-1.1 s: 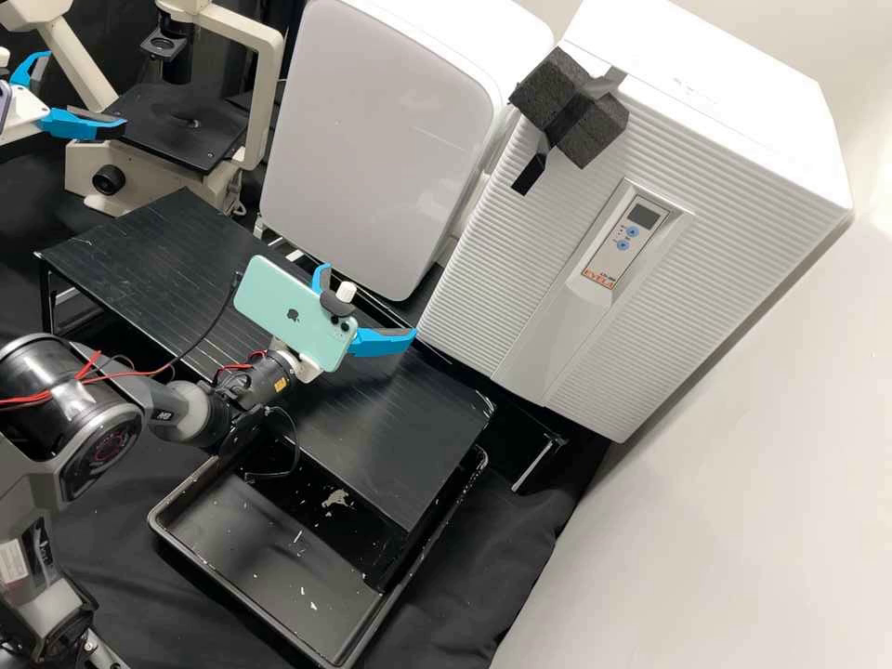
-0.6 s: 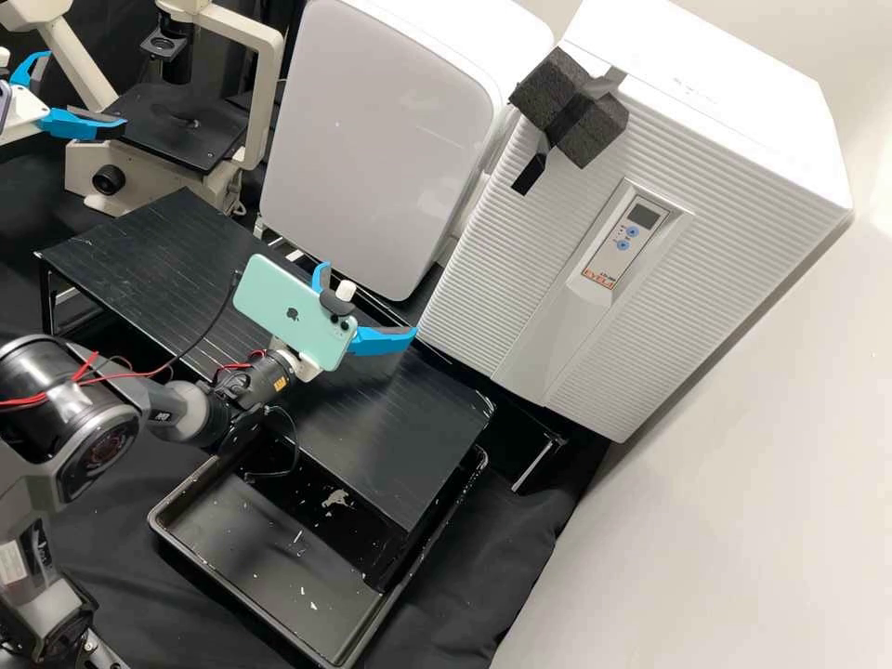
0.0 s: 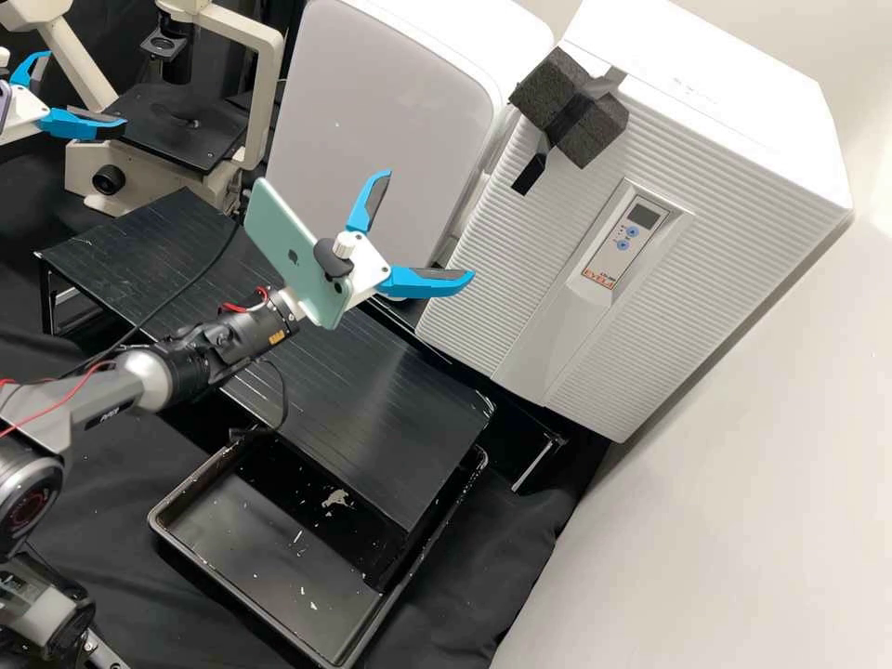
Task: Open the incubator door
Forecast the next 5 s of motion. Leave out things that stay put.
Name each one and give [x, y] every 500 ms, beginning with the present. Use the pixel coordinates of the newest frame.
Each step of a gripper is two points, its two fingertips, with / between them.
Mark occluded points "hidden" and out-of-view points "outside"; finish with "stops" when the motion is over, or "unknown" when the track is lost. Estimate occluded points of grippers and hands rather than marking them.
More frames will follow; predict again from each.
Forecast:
white ribbed incubator door: [616, 259] [616, 259] [616, 259] [616, 259] [616, 259] [616, 259] [616, 259] [616, 259] [616, 259] [616, 265] [616, 286]
right gripper: [390, 171]/[474, 273] [446, 157]/[505, 270] [471, 176]/[519, 292] [484, 189]/[529, 308] [483, 188]/[528, 296] [483, 190]/[521, 273] [481, 192]/[513, 254] [481, 192]/[511, 237] [482, 192]/[516, 234] [479, 205]/[510, 244] [477, 258]/[493, 297]

